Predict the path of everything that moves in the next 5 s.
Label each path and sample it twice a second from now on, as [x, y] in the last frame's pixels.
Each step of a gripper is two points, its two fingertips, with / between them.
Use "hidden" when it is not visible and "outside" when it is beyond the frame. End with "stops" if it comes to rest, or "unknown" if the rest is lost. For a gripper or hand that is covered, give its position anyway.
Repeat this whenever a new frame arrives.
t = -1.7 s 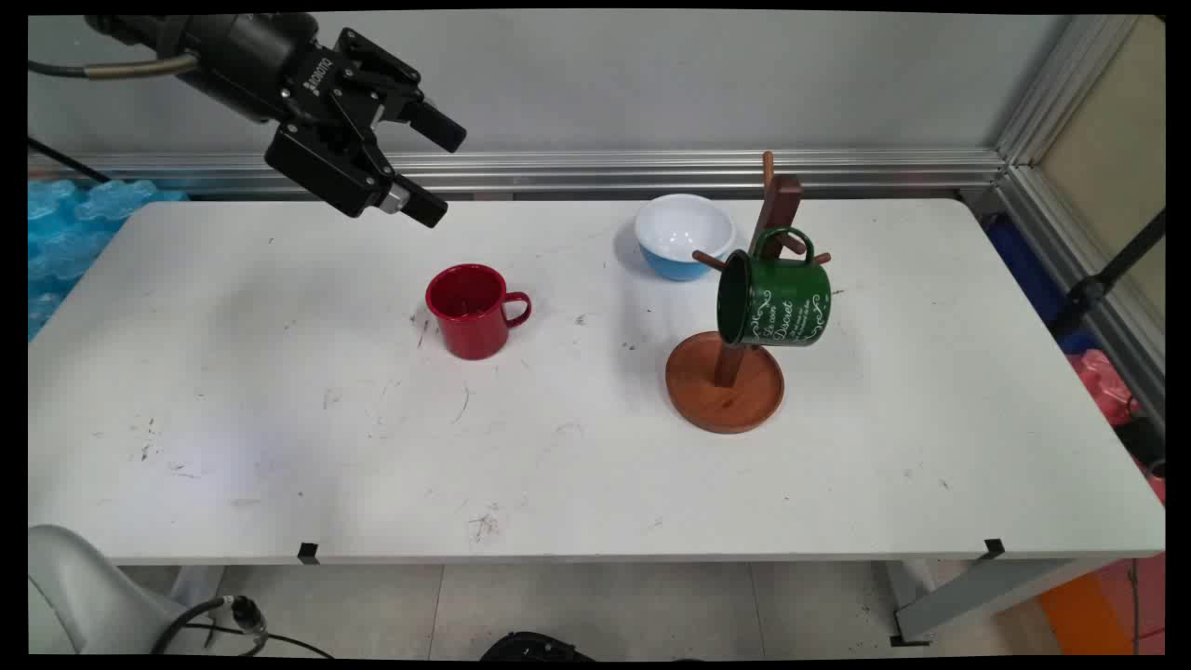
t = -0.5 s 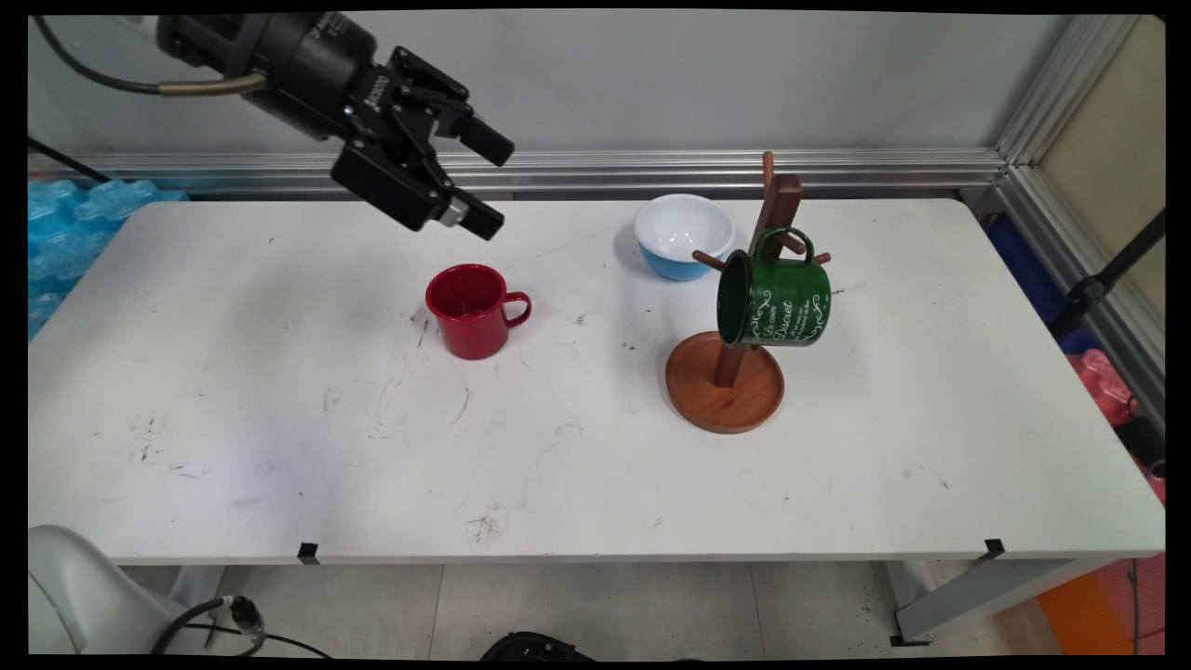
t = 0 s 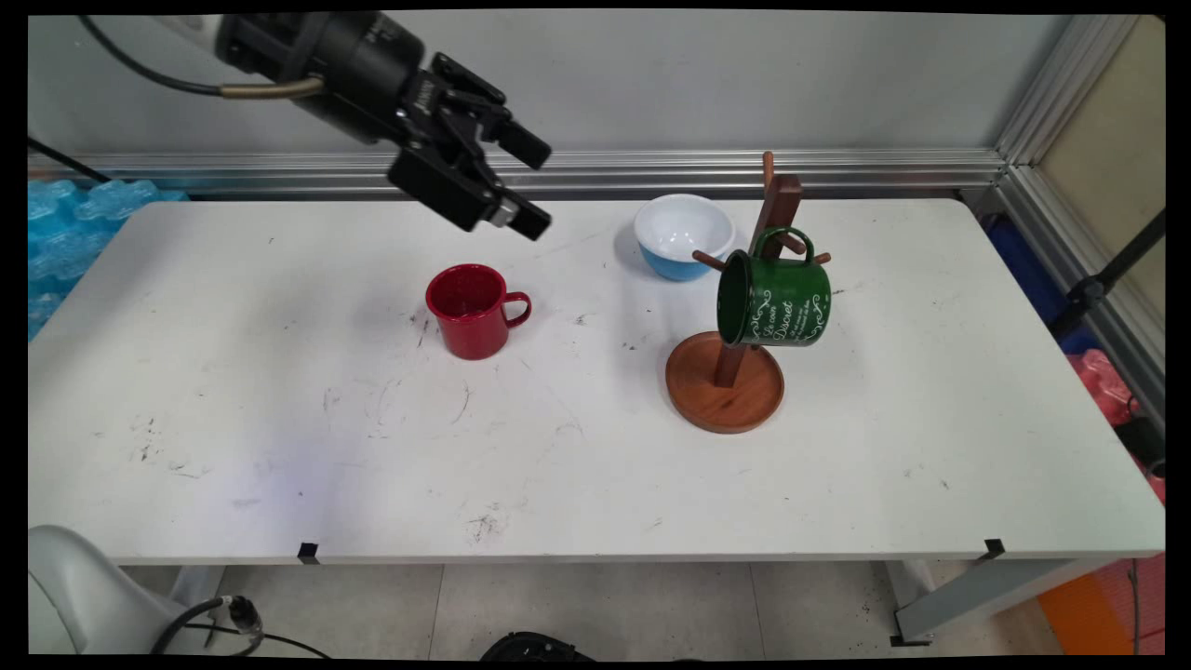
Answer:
black robot gripper: [543, 229]/[543, 158] [622, 257]/[606, 186] [681, 289]/[654, 220] [737, 320]/[700, 252] [761, 324]/[739, 266] [781, 324]/[756, 274] [798, 322]/[769, 275] [816, 322]/[784, 277] [819, 322]/[797, 292] [813, 320]/[802, 304] [808, 324]/[802, 315]

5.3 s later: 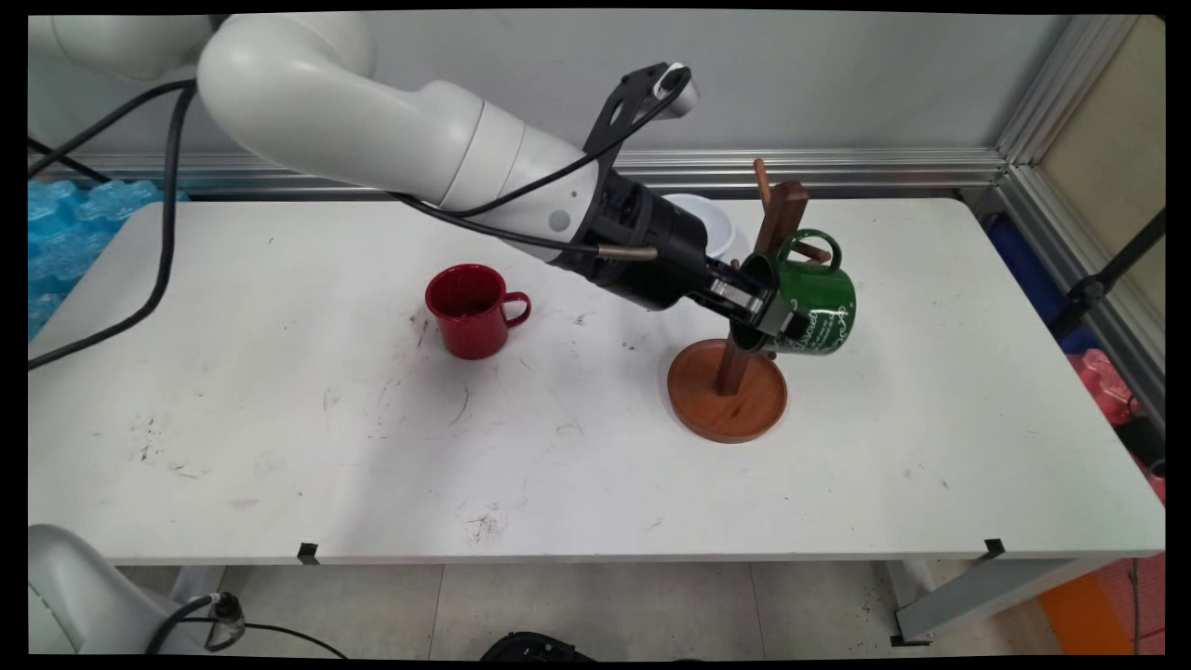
green mug with white lettering: [795, 300] [801, 320] [806, 342] [724, 337] [642, 331] [560, 326] [492, 343] [456, 368] [444, 384] stops
black robot gripper: [806, 329]/[800, 320] [812, 351]/[806, 340] [815, 376]/[810, 365] [725, 371]/[721, 359] [635, 366]/[633, 353] [545, 362]/[545, 349] [470, 376]/[474, 367] [432, 400]/[438, 390] [420, 413]/[426, 404] stops

